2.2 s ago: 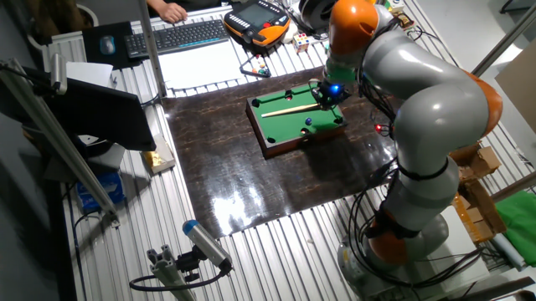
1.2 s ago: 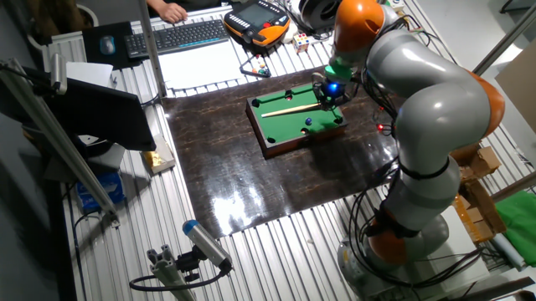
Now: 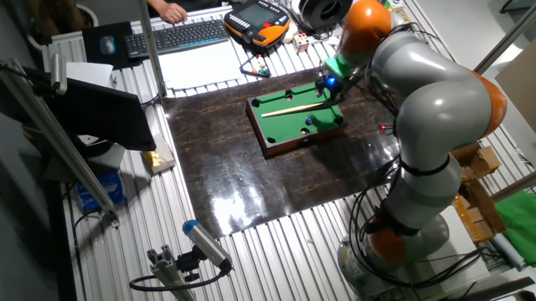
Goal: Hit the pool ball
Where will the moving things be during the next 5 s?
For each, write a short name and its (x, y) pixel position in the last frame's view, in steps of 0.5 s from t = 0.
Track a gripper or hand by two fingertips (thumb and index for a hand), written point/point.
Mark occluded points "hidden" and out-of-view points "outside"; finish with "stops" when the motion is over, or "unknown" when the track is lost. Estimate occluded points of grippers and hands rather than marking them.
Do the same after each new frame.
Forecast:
gripper: (319, 97)/(324, 102) (315, 95)/(322, 104) (313, 96)/(318, 105) (312, 98)/(315, 108) (313, 98)/(315, 108) (312, 100)/(314, 109) (311, 101)/(313, 110) (310, 101)/(313, 110) (309, 101)/(313, 111) stops

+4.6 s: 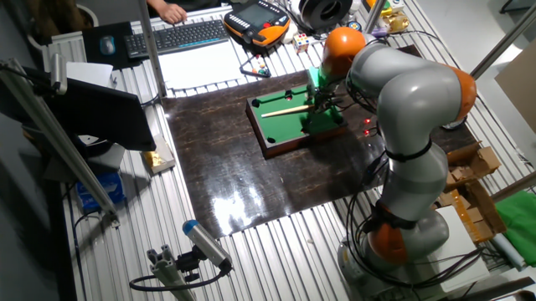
wooden pool cue: (297, 109) (297, 109) (297, 109) (299, 109) (307, 105) (320, 102) (327, 101) (330, 101) stops
gripper: (307, 100)/(311, 110) (306, 101)/(309, 110) (306, 102)/(309, 109) (308, 104)/(309, 107) (316, 99)/(318, 102) (329, 94)/(331, 97) (338, 93)/(340, 96) stops

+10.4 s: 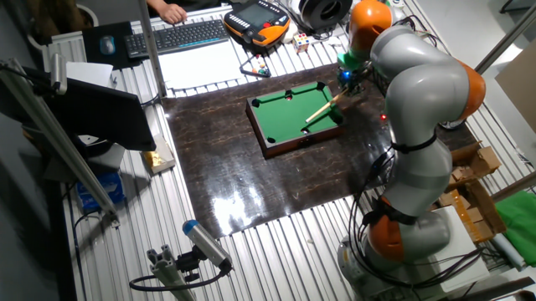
wooden pool cue: (334, 101) (329, 103) (322, 107) (320, 110) (317, 114) (315, 116) stops
gripper: (340, 91)/(343, 94) (337, 94)/(339, 97) (332, 99)/(334, 102) (330, 104)/(331, 107) (327, 107)/(329, 110) (326, 108)/(327, 111) (324, 110)/(326, 113) (325, 107)/(328, 112) (331, 106)/(333, 110) (335, 110)/(335, 110) (336, 111)/(336, 111)

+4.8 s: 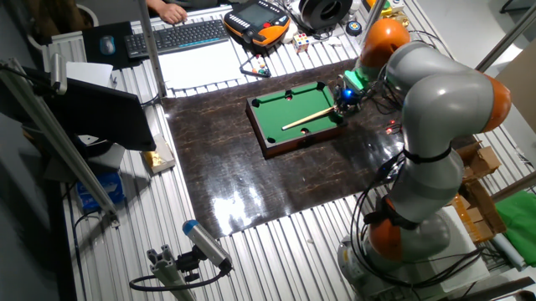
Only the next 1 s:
human hand: (186, 13)/(184, 21) (197, 16)/(198, 24) (206, 18)/(209, 27)

